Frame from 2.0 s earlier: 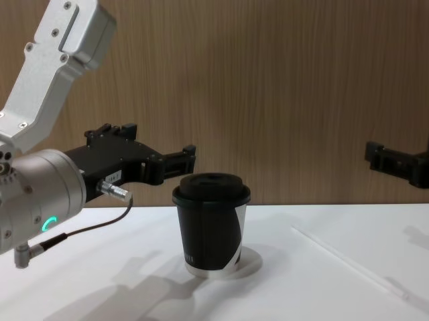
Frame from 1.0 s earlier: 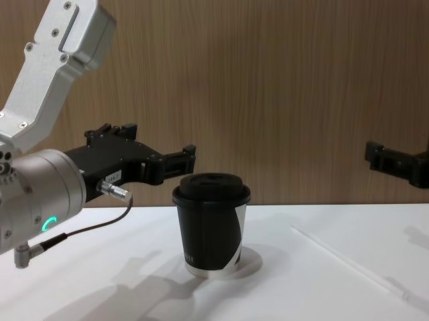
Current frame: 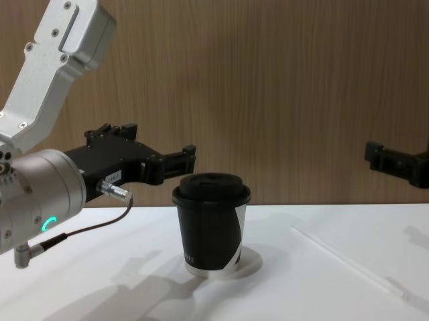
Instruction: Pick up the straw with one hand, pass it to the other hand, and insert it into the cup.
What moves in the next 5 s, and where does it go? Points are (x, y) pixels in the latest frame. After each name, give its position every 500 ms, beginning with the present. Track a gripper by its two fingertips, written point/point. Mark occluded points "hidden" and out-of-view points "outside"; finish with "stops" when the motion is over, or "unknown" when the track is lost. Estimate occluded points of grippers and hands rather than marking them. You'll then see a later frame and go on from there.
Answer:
right gripper: (370, 151)/(428, 144) (370, 151)/(428, 144) (370, 151)/(428, 144) (370, 151)/(428, 144) (370, 151)/(428, 144) (371, 155)/(428, 147) (373, 171)/(428, 160) (372, 195)/(425, 180) (362, 215)/(416, 197) (357, 233)/(411, 215) (359, 250)/(411, 232)

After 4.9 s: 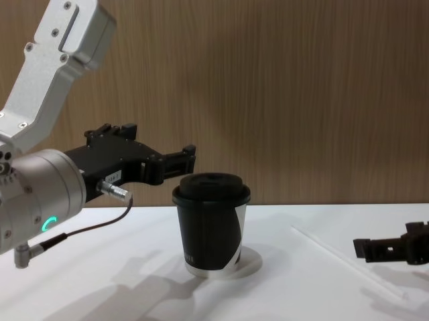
white straw: (349, 261) (349, 261) (349, 261) (349, 261) (349, 261) (351, 261) (348, 260) (347, 250) (348, 204) (336, 148) (311, 95)
right gripper: (358, 249)/(410, 231) (365, 256)/(416, 239) (371, 261)/(420, 245) (368, 268)/(415, 253) (368, 272)/(414, 257) (375, 274)/(404, 263) (381, 275)/(395, 270) (385, 267)/(390, 265) (384, 224)/(389, 222) (371, 171)/(376, 170) (346, 124)/(351, 123)

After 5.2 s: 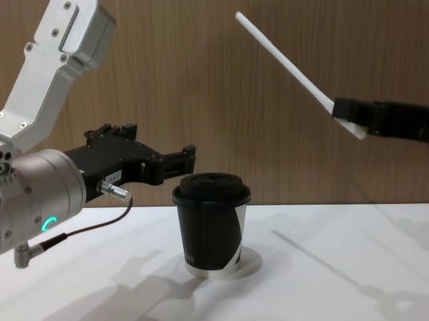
white straw: (300, 77) (282, 56) (268, 49) (261, 44) stops
left gripper: (190, 154)/(131, 132) (190, 154)/(131, 132) (191, 153)/(131, 131) (199, 133)/(139, 117) (211, 87)/(152, 81) (215, 60)/(158, 63) (218, 53)/(160, 61) (227, 45)/(164, 67) (233, 30)/(178, 62) (231, 7)/(197, 40) (222, 0)/(205, 25)
right gripper: (336, 108)/(340, 108) (320, 92)/(324, 92) (304, 81)/(308, 83) (296, 76)/(300, 78) stops

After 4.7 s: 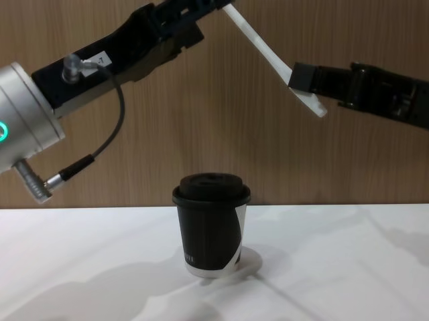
white straw: (260, 43) (260, 43) (260, 43) (261, 43) (260, 44) (258, 49) (246, 65) (237, 72) (226, 62) (208, 67) (196, 78)
left gripper: (228, 0)/(198, 33) (218, 0)/(209, 19) (223, 0)/(218, 16) (228, 0)/(227, 12) (234, 0)/(232, 5) (231, 2)/(229, 5) (220, 7)/(218, 10) (211, 9)/(209, 12) (206, 0)/(204, 0) (202, 0)/(198, 2) (196, 23)/(192, 23)
right gripper: (293, 75)/(298, 76) (293, 75)/(298, 76) (293, 75)/(298, 76) (293, 75)/(298, 76) (293, 75)/(298, 76) (293, 75)/(298, 76) (289, 74)/(304, 79) (274, 70)/(325, 87) (263, 66)/(342, 95) stops

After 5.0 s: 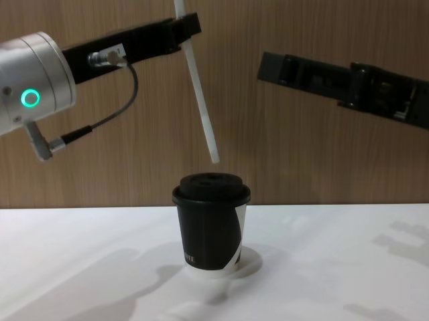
white straw: (196, 78) (195, 82) (195, 85) (196, 87) (201, 89) (203, 86) (201, 84) (202, 87) (202, 89) (203, 95) (210, 147)
left gripper: (196, 23)/(192, 23) (197, 35)/(193, 36) (198, 46)/(193, 46) (200, 51)/(196, 51) (206, 57)/(202, 58) (208, 54)/(203, 55) (206, 51)/(201, 52) (207, 56)/(202, 56) (208, 64)/(204, 64) (210, 76)/(205, 76) (220, 91)/(201, 90)

